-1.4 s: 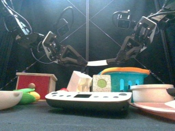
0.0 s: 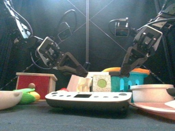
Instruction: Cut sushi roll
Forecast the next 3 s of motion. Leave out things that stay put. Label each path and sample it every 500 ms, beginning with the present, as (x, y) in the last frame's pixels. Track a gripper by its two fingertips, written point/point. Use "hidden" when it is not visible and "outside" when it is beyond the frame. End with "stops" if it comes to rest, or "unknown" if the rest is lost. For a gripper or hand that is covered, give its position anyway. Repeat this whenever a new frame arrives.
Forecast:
toy knife with white blade and dark handle: (104, 74) (104, 76) (105, 79) (105, 82) (105, 86) (104, 88) (102, 89)
left gripper: (87, 74)/(86, 76) (87, 76)/(86, 79) (87, 79)/(86, 81) (87, 82)/(86, 84) (87, 85)/(86, 87) (86, 88)/(85, 90) (86, 90)/(84, 91)
right gripper: (122, 76)/(121, 76) (122, 78)/(121, 78) (122, 80)/(121, 80) (122, 83)/(121, 83) (122, 88)/(120, 87) (121, 90)/(119, 89) (119, 90)/(117, 89)

